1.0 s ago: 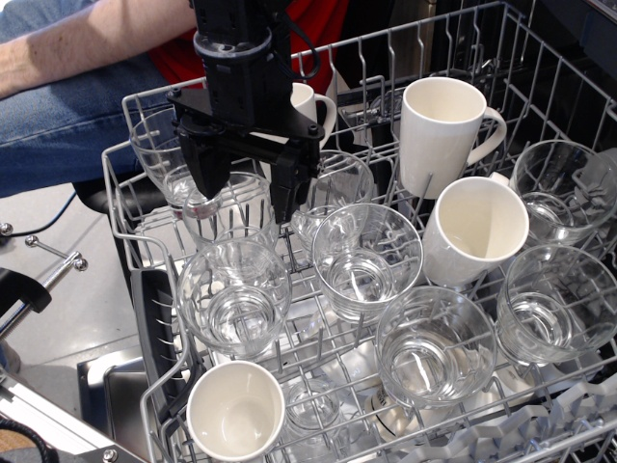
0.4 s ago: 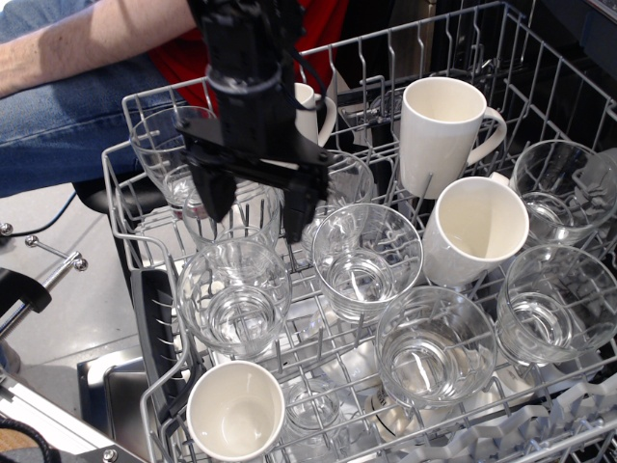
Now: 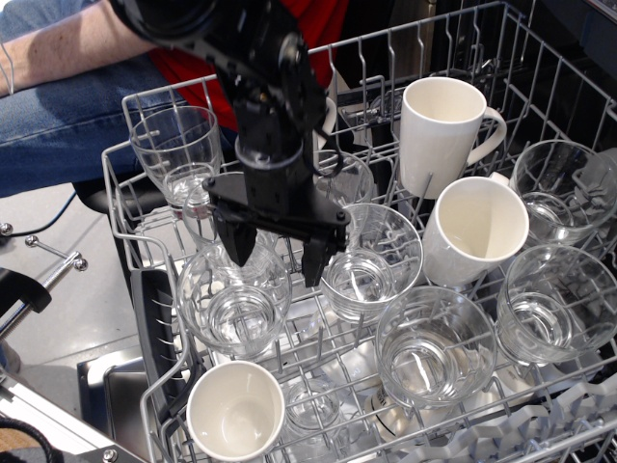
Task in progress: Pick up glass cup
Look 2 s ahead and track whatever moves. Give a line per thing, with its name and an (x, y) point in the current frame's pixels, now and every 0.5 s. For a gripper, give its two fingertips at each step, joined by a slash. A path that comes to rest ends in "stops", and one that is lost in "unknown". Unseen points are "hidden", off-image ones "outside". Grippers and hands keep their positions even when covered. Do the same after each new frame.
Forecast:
black robot gripper: (240, 265)/(311, 287) (246, 301)/(311, 321) (243, 331)/(305, 348) (264, 332)/(294, 344) (263, 313)/(287, 327)

